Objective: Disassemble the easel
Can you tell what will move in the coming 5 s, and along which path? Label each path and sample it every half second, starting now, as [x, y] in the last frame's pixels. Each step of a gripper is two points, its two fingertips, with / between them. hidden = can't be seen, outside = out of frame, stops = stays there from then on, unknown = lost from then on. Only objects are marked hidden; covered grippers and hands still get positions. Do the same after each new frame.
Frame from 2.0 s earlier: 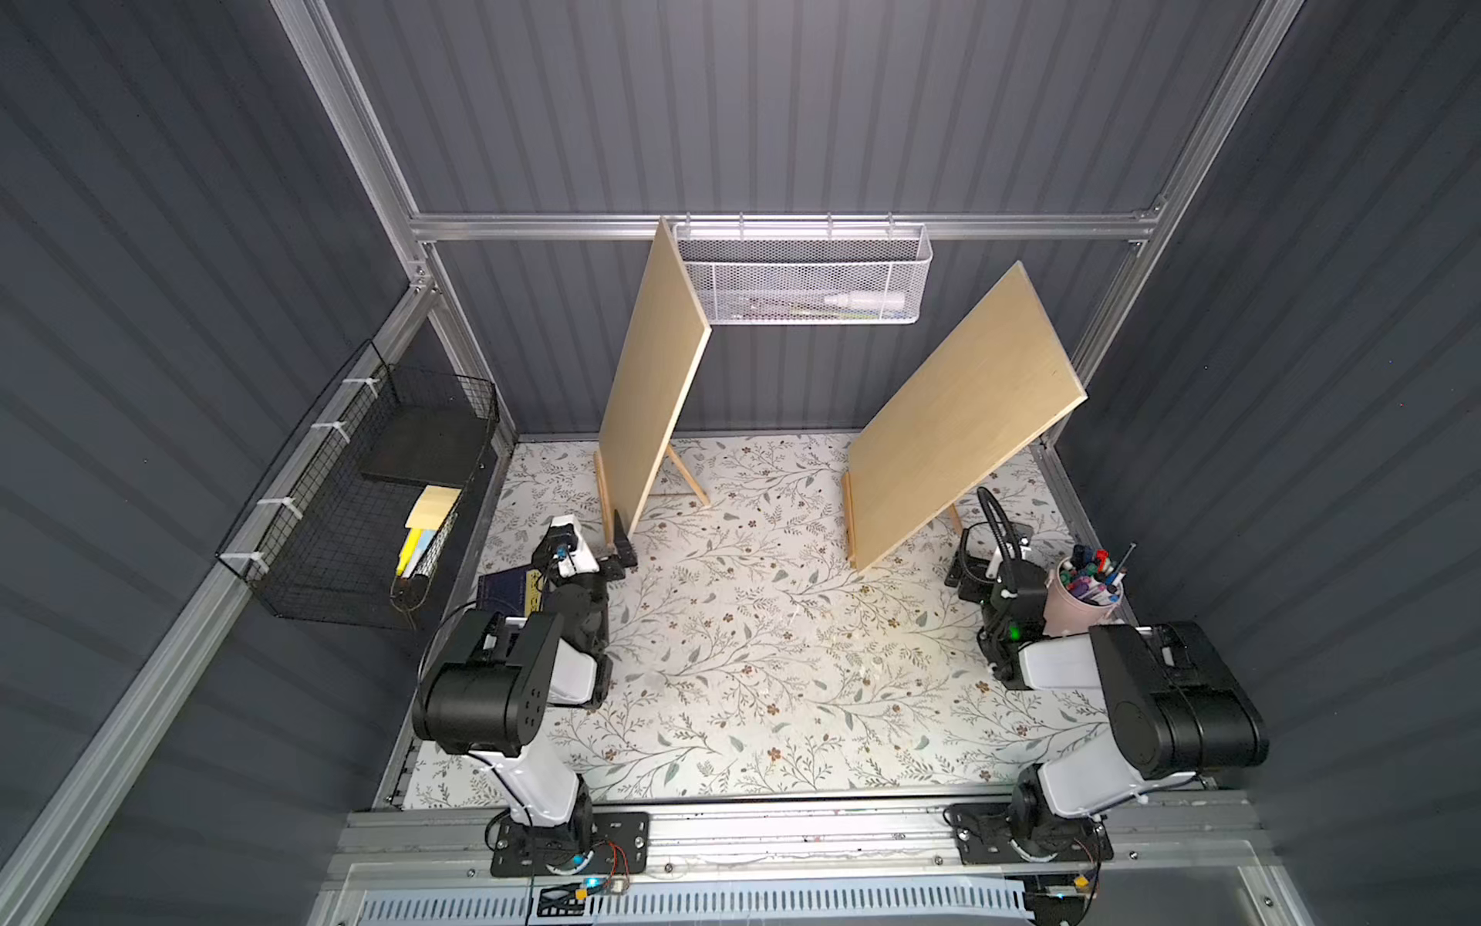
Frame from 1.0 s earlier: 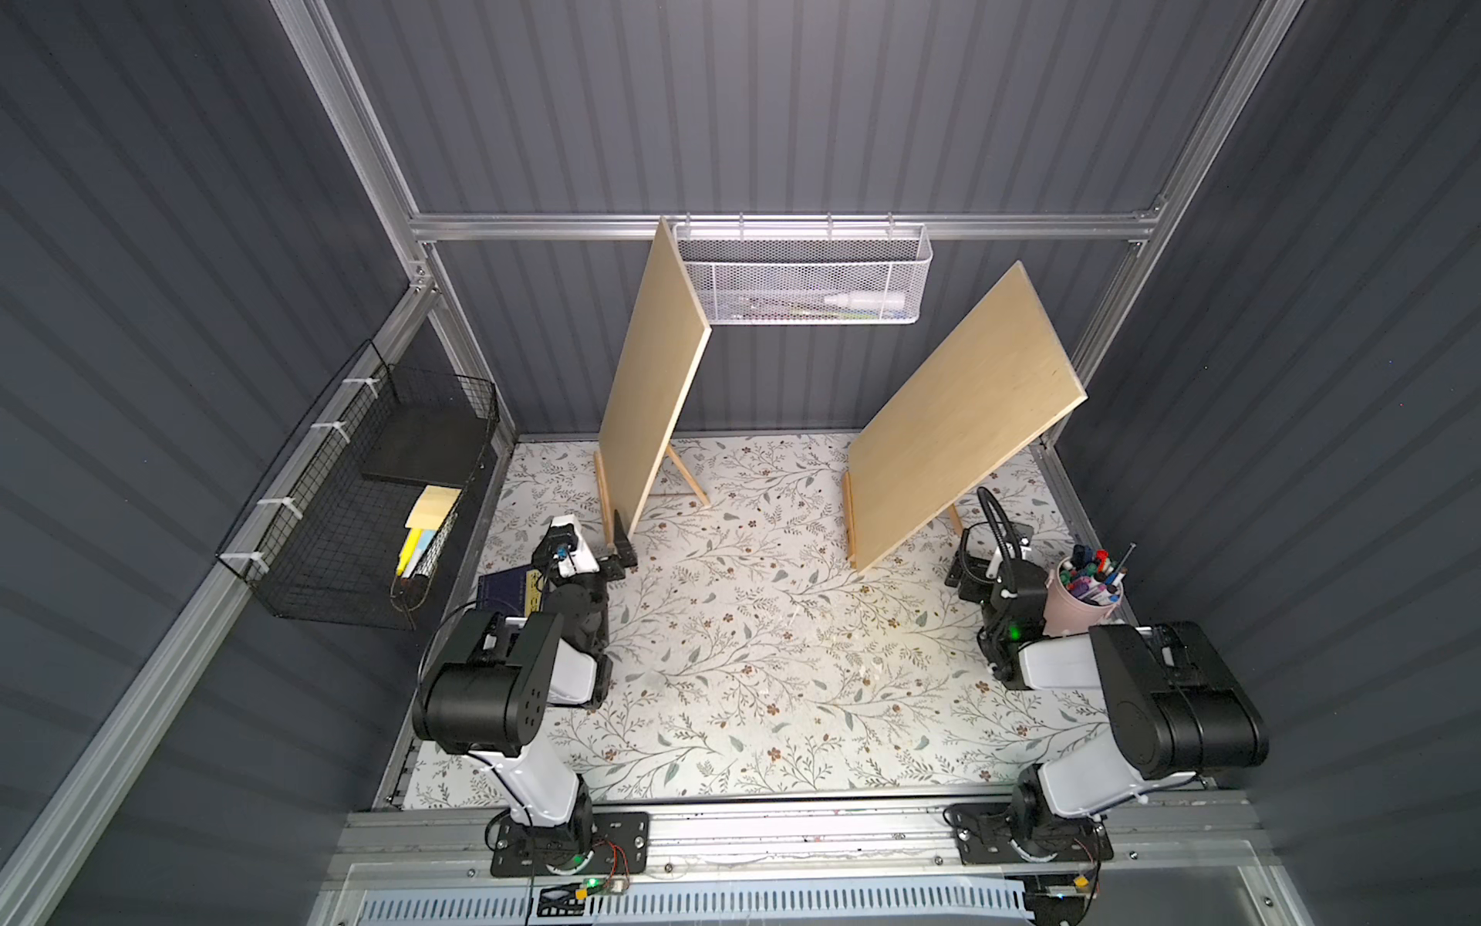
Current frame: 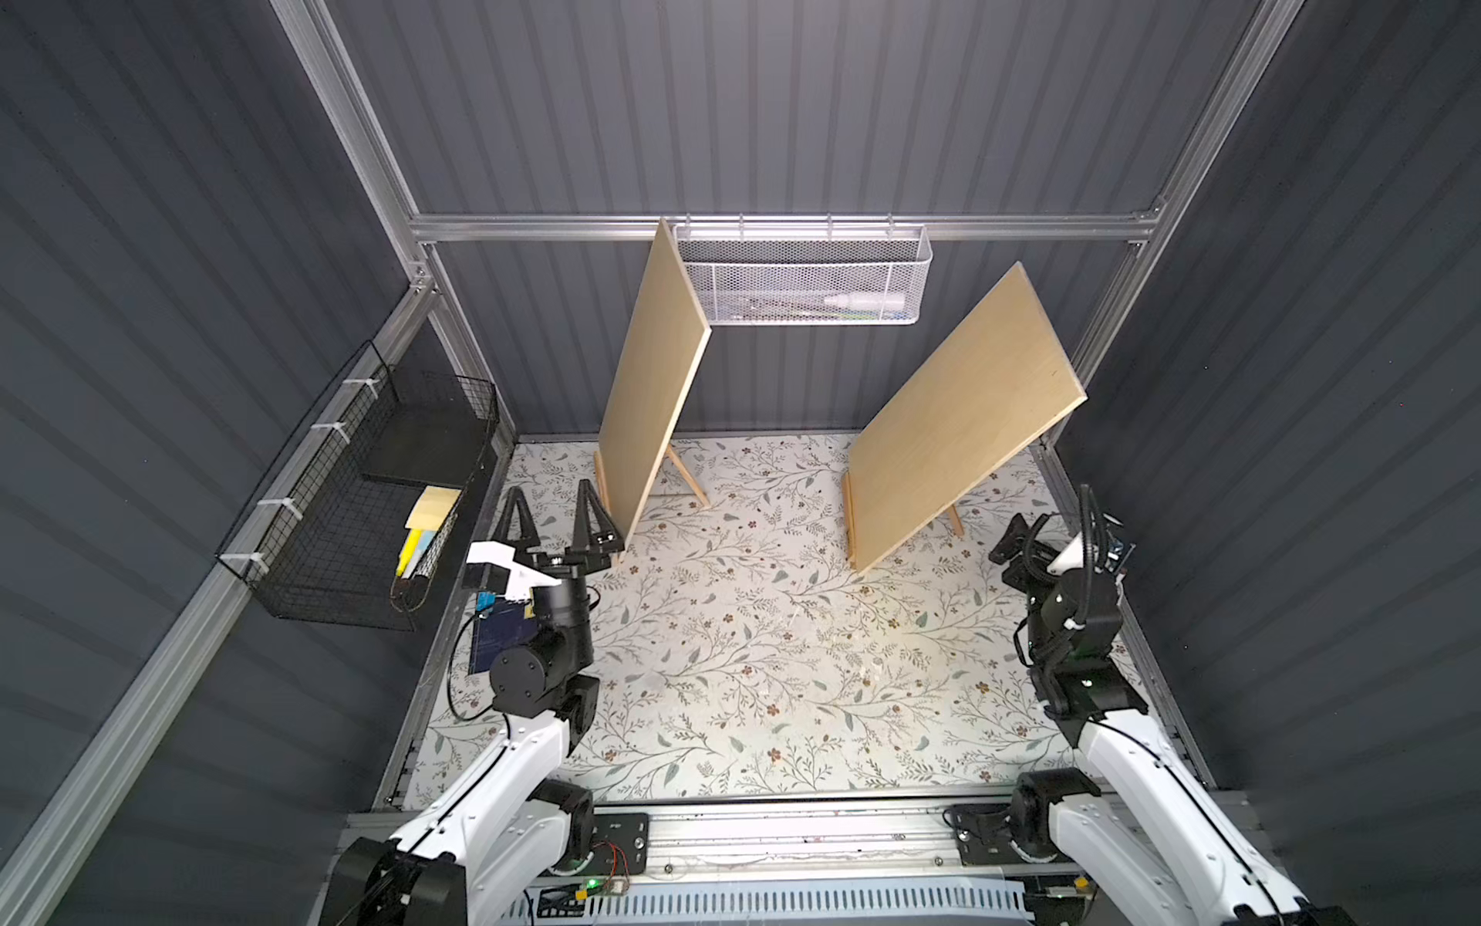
robot's left gripper: [519, 487]/[585, 480] [554, 487]/[598, 476] [601, 510]/[637, 493] [601, 520]/[640, 494] [582, 532]/[618, 495] [586, 532]/[622, 496] [586, 526]/[621, 491] stops
robot's right gripper: [1018, 515]/[1078, 544] [1037, 522]/[1085, 561] [1068, 481]/[1112, 514] [839, 472]/[886, 466] [669, 471]/[728, 462] [651, 430]/[698, 425] [650, 403]/[686, 401] [644, 395]/[665, 394] [659, 386]/[665, 386] [657, 386]/[663, 386] [646, 387]/[652, 386]

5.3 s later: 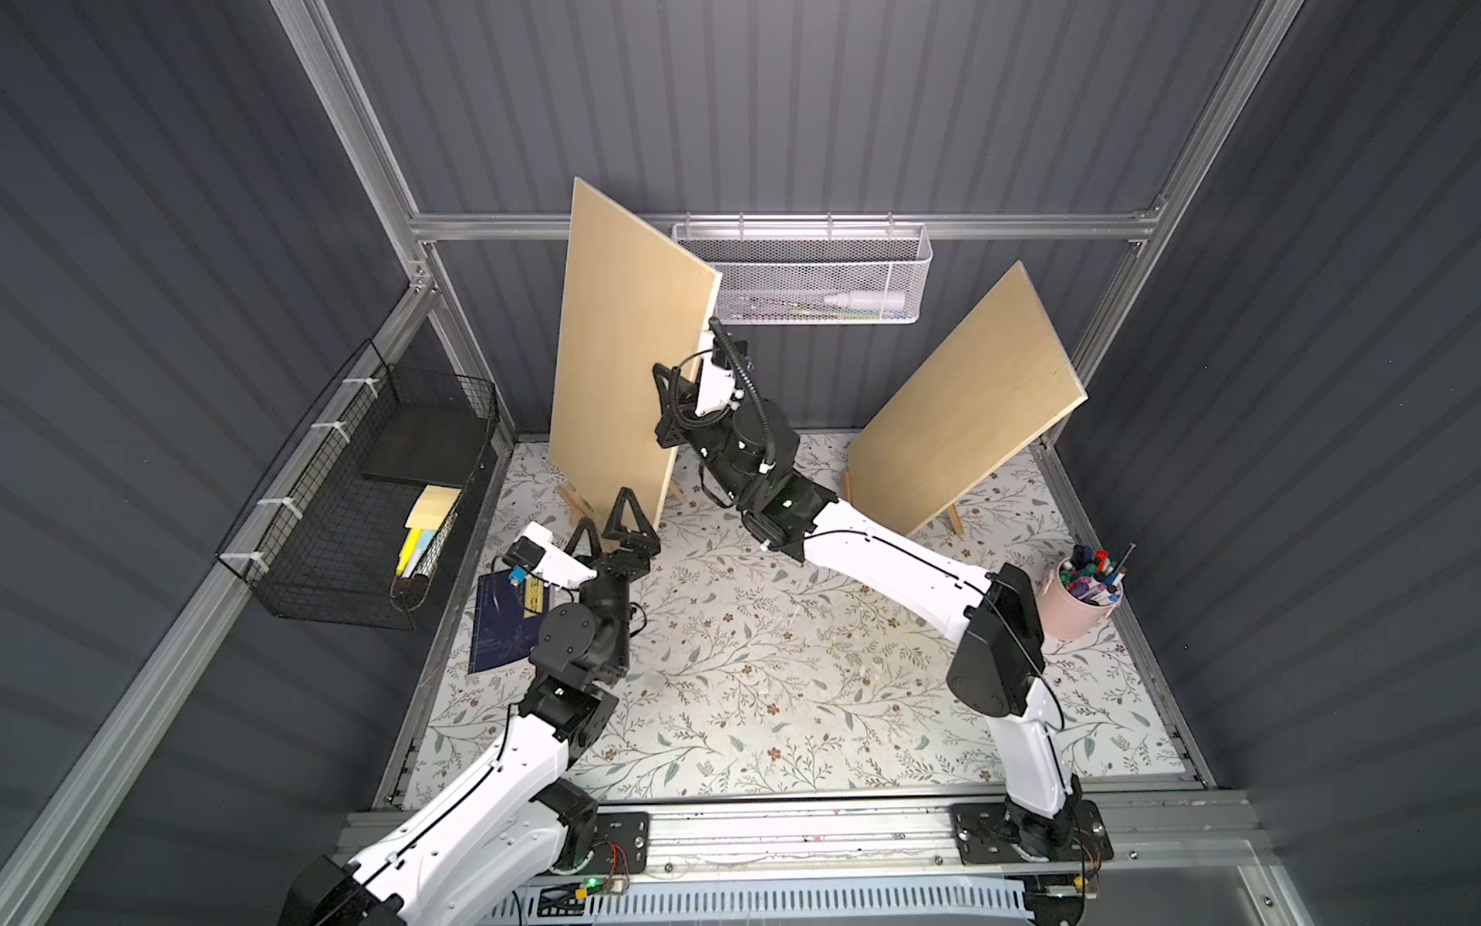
plywood board: [629, 359] [738, 370] [853, 428] [889, 490] [871, 513] [850, 519] [828, 524] [814, 515] [806, 502] [804, 490] [790, 477]
robot's left gripper: [589, 518]/[629, 491] [591, 507]/[628, 503] [639, 480]/[669, 491] [679, 516]/[698, 516] [689, 567]/[697, 551] [679, 582]/[688, 557] [708, 578]/[714, 562] [724, 576]/[726, 572] [722, 559]/[723, 557] [723, 542]/[725, 540] [712, 530]/[714, 527]
robot's right gripper: [654, 363]/[661, 362] [756, 361]/[762, 360] [950, 420]/[953, 423] [962, 481]/[964, 485] [935, 498]/[937, 502] [926, 491]/[927, 496] [915, 495]/[916, 499] [909, 493]/[908, 497] [902, 486]/[901, 490] [909, 480]/[907, 484] [895, 470]/[893, 474]

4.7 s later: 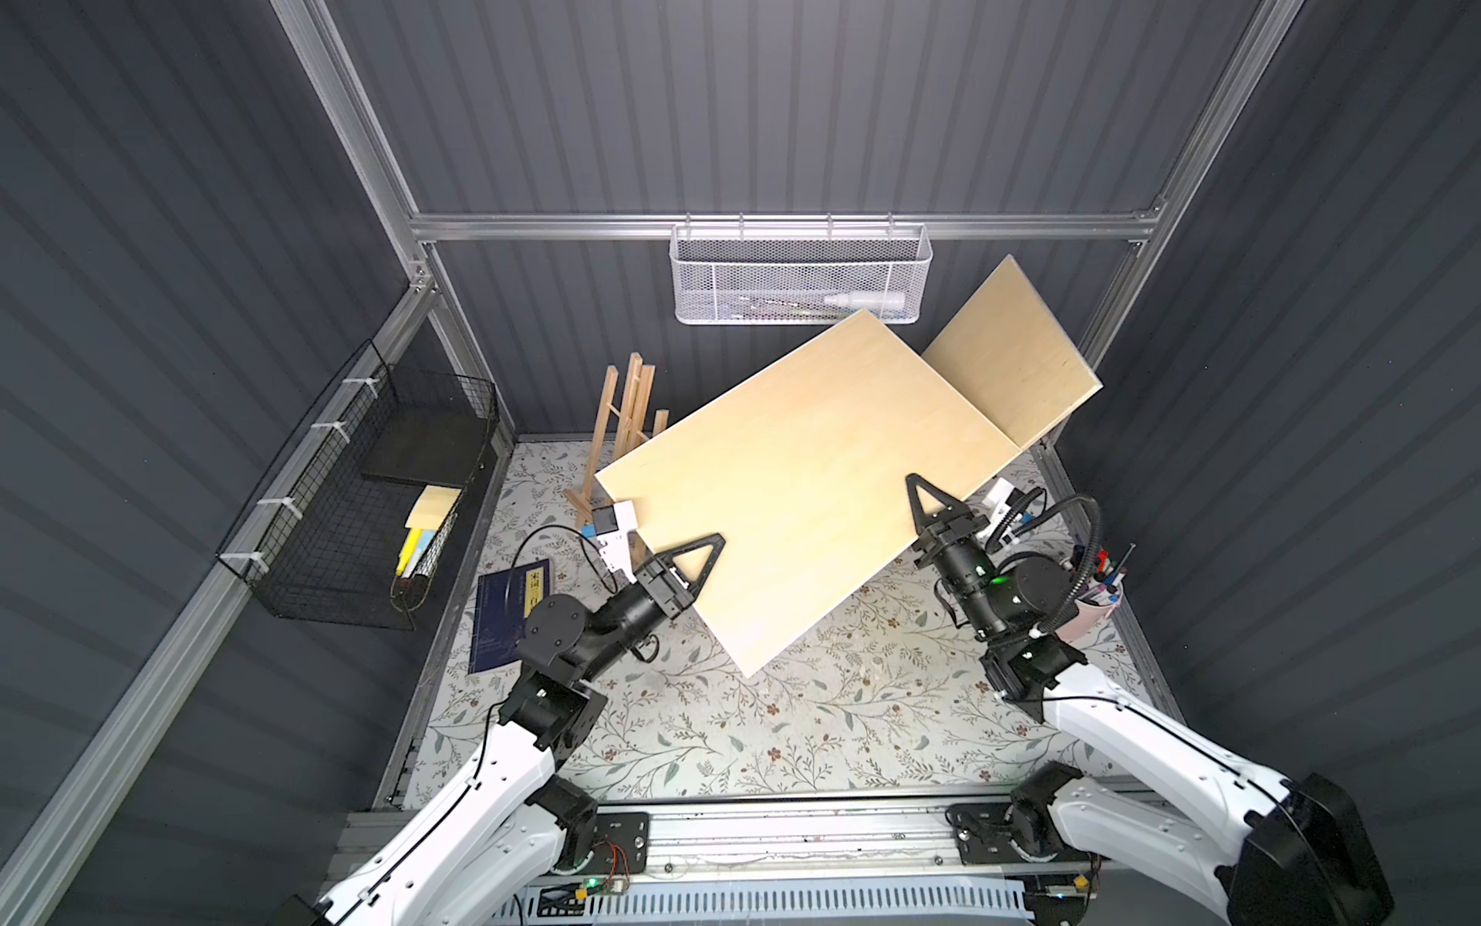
plywood board: [803, 486] [783, 466] [780, 439] [816, 400] [824, 382] [819, 377] [752, 421] [694, 452] [692, 468] [696, 501] [724, 526]
robot's left gripper: [721, 539]/[723, 538] [694, 503]/[685, 500] [690, 480]/[687, 477] [708, 459]/[708, 457] [712, 455]/[714, 455] [710, 456]/[711, 455] [667, 481]/[670, 479] [633, 501]/[637, 499] [633, 509]/[638, 507] [640, 525]/[646, 523] [662, 537]/[668, 536]
robot's right gripper: [906, 478]/[904, 482] [886, 454]/[883, 457] [892, 436]/[889, 440] [926, 414]/[923, 416] [934, 402]/[931, 405] [930, 397]/[927, 399] [867, 432]/[870, 444] [835, 489]/[855, 509] [835, 517]/[863, 539] [852, 530]/[889, 547] [854, 562]/[894, 572]

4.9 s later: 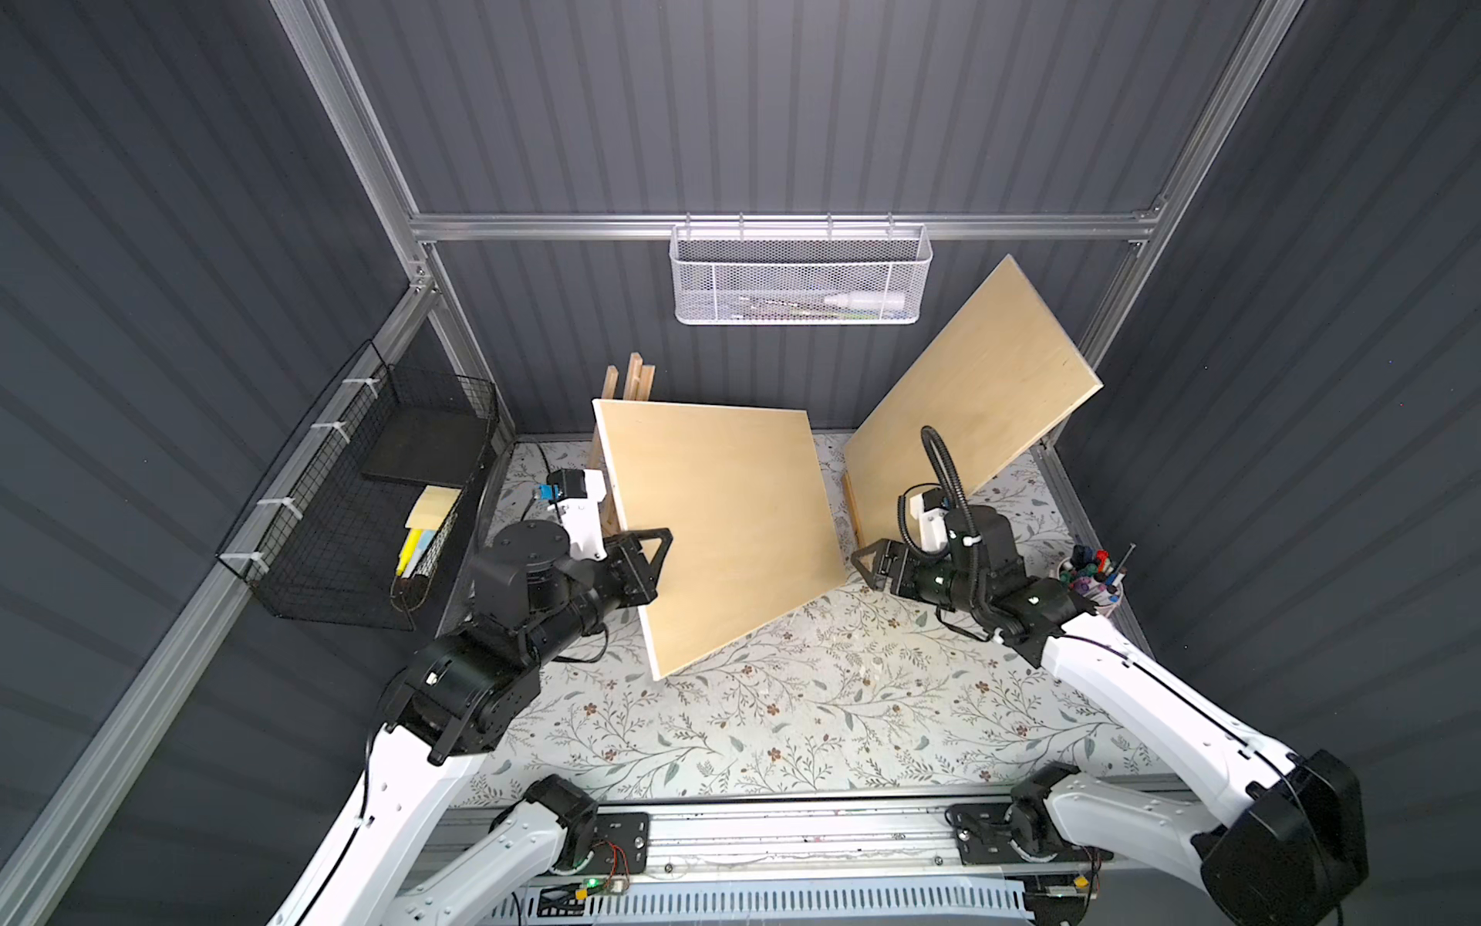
plywood board: [722, 526] [736, 532] [749, 539] [760, 551] [771, 563] [774, 572] [778, 594] [783, 615] [786, 634] stops
robot's left gripper: [662, 533]/[668, 531] [677, 540]/[684, 538] [689, 539]/[696, 537] [699, 561]/[705, 559] [707, 575]/[713, 572] [705, 581]/[712, 577] [696, 599]/[710, 592] [666, 638]/[699, 629] [656, 627]/[700, 617] [651, 593]/[708, 576] [640, 524]/[692, 511]
robot's right gripper: [853, 557]/[894, 568] [855, 576]/[897, 584] [860, 574]/[903, 582] [865, 579]/[911, 587] [872, 578]/[919, 587] [872, 582]/[920, 591] [872, 591]/[921, 600] [871, 592]/[919, 602] [867, 591]/[914, 601] [849, 612]/[895, 617] [885, 612]/[918, 615]

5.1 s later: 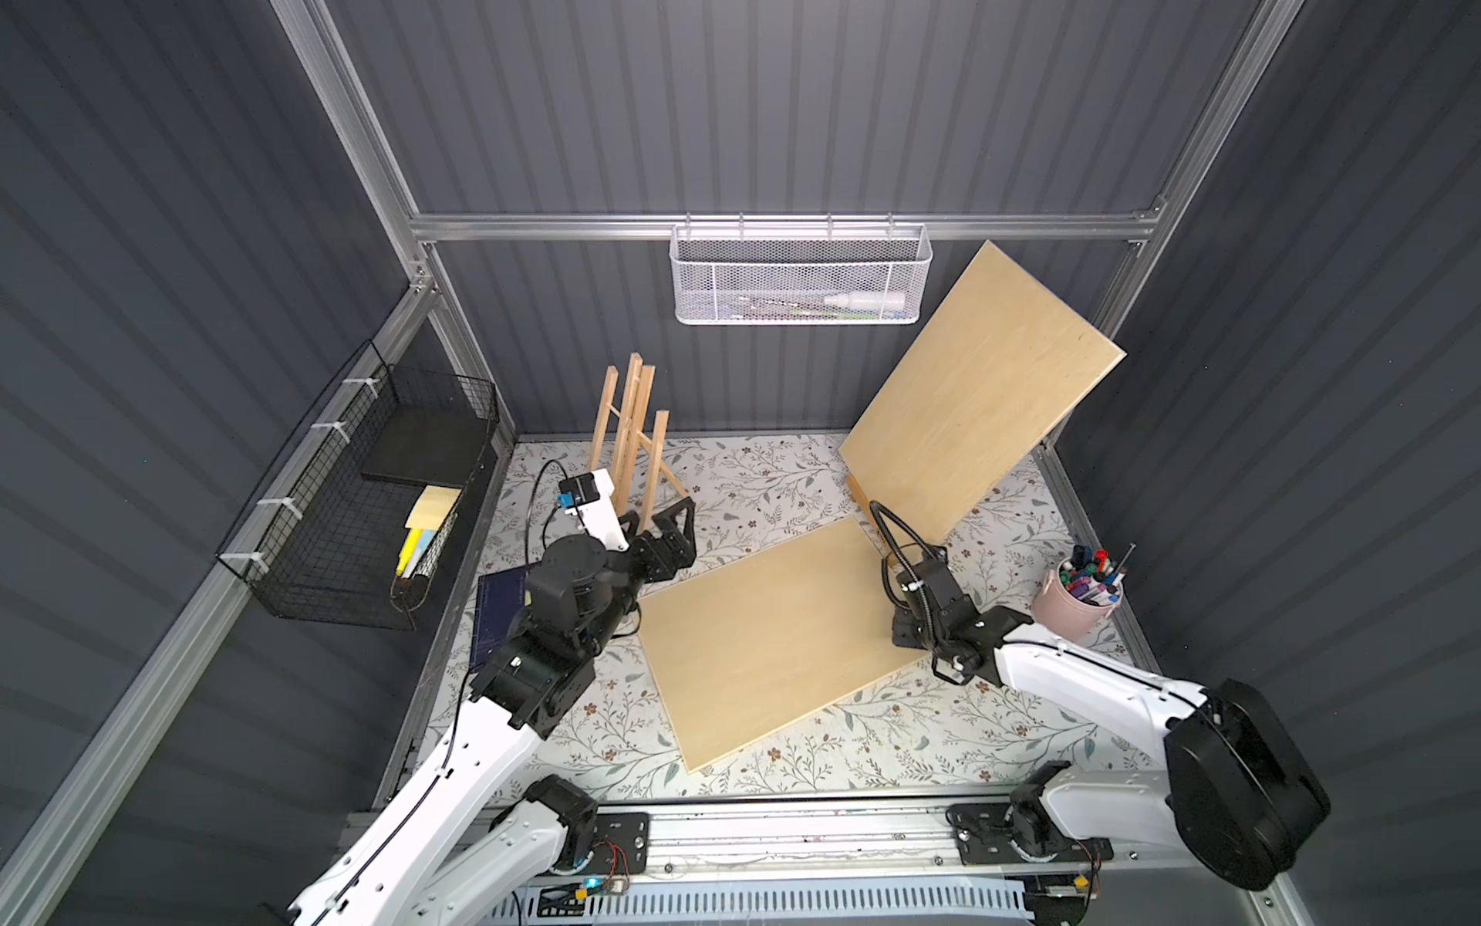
robot's left gripper: [639, 514]/[692, 503] [632, 513]/[688, 503] [617, 511]/[674, 499] [613, 511]/[671, 499] [624, 520]/[682, 501] [648, 525]/[704, 504] [562, 465]/[621, 429] [520, 467]/[576, 428] [507, 457]/[563, 423] stops
robot's right gripper: [909, 616]/[916, 617] [952, 616]/[954, 617] [951, 633]/[952, 634] [933, 625]/[934, 626] [920, 653]/[920, 655] [915, 613]/[917, 615] [744, 540]/[788, 540] [656, 517]/[695, 507] [632, 505]/[657, 499] [637, 492]/[644, 491] [634, 473]/[640, 474]

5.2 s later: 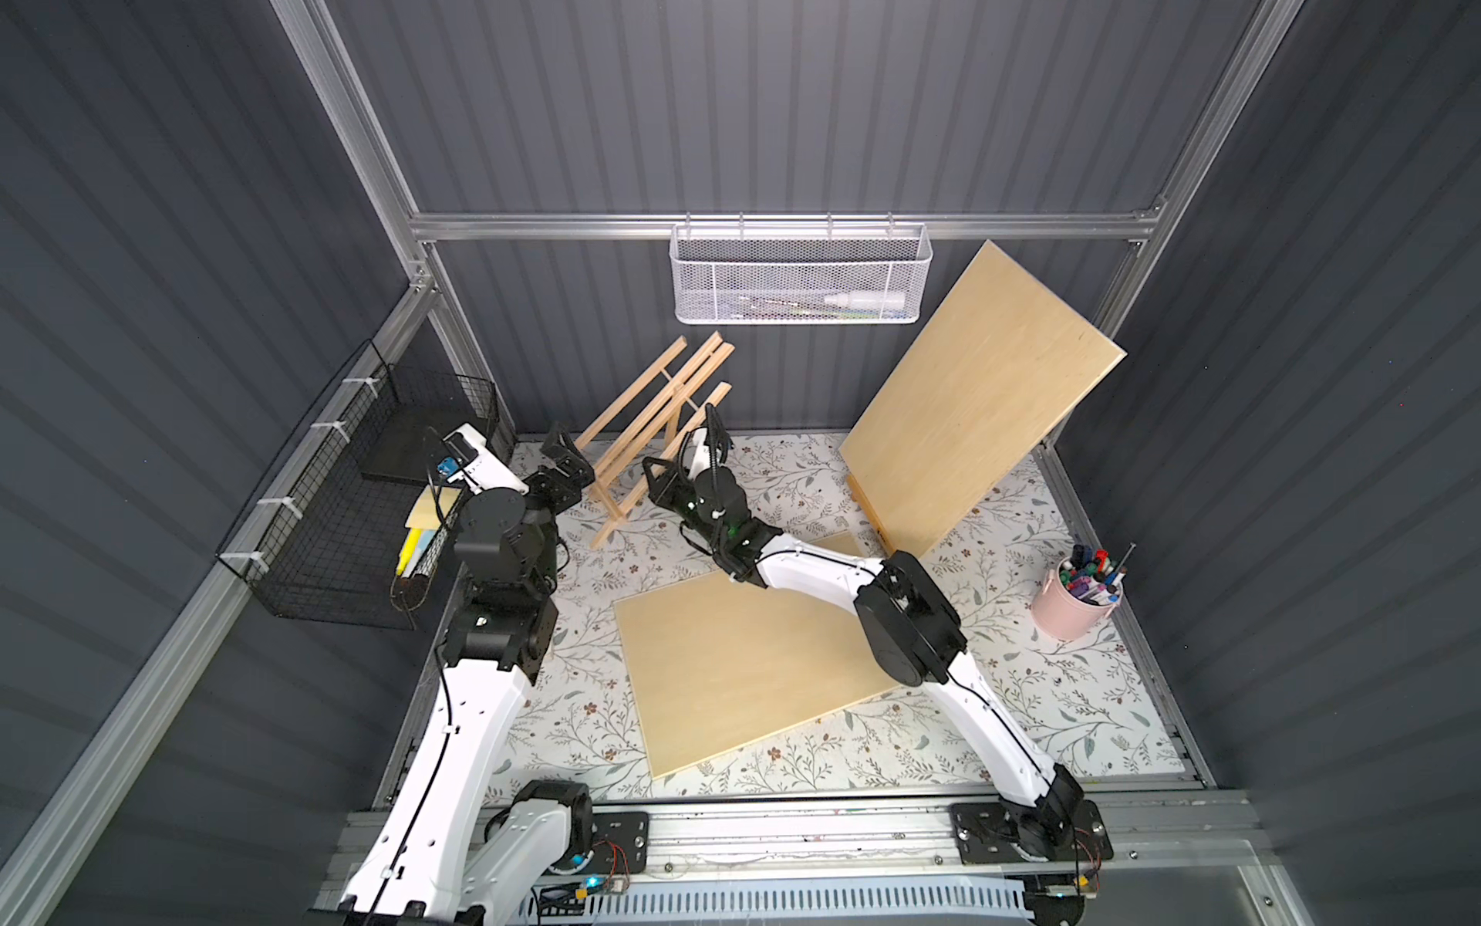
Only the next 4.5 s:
small wooden easel: [650, 433] [654, 453] [655, 474] [653, 478] [654, 490] stops
robot's left gripper: [500, 462]/[558, 426] [501, 467]/[559, 430] [500, 471]/[558, 434] [499, 477]/[556, 438] [498, 483]/[555, 443] [502, 484]/[559, 445] [511, 486]/[568, 447] [504, 485]/[560, 443] [507, 484]/[563, 442] [538, 474]/[597, 440]
robot's right gripper: [642, 461]/[648, 463] [659, 483]/[662, 488] [656, 483]/[658, 489] [656, 490]/[658, 495] [643, 507]/[651, 521] [630, 507]/[652, 529] [630, 525]/[668, 542] [643, 530]/[688, 531] [690, 528]/[739, 515] [822, 550]/[877, 546]

